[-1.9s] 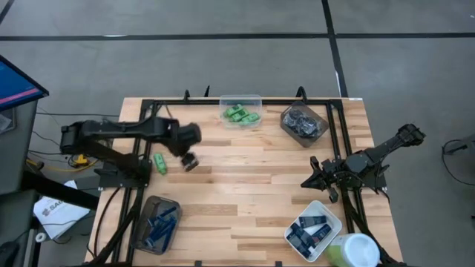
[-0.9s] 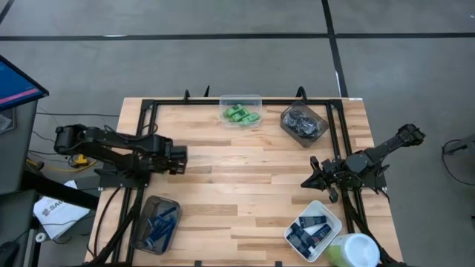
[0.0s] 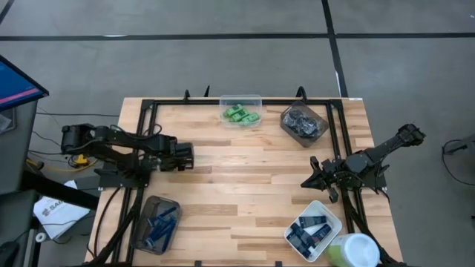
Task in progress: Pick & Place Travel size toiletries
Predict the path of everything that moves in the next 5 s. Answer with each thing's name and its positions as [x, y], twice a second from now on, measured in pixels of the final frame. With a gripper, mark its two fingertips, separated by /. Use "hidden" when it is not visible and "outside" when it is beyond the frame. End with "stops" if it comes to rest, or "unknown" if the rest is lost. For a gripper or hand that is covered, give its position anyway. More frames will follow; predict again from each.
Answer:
small green toiletry packet: [158, 162] [159, 161] [159, 161] [161, 162] [160, 162] [160, 162] [161, 162] [163, 162] [170, 160] [195, 136] [226, 109]
robot's left gripper: [173, 170]/[180, 170] [190, 168]/[194, 171] [181, 164]/[185, 174] [171, 166]/[181, 170] [165, 166]/[172, 167] [162, 158]/[173, 162] [159, 157]/[171, 162] [161, 162]/[172, 166] [166, 163]/[172, 165] [198, 141]/[204, 142] [223, 103]/[228, 104]

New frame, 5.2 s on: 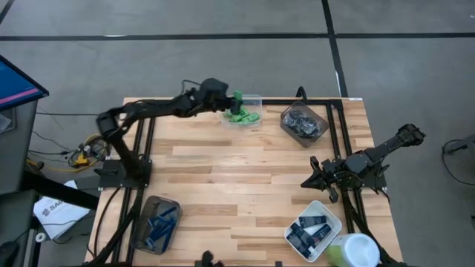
small green toiletry packet: [237, 102] [248, 105] [252, 110] stops
robot's left gripper: [236, 100]/[241, 102] [248, 106]/[253, 108] [246, 98]/[254, 103] [200, 85]/[200, 86] [174, 117]/[174, 117] [182, 129]/[182, 129] [186, 138]/[186, 138] [183, 142]/[183, 142] [187, 147]/[187, 147] stops

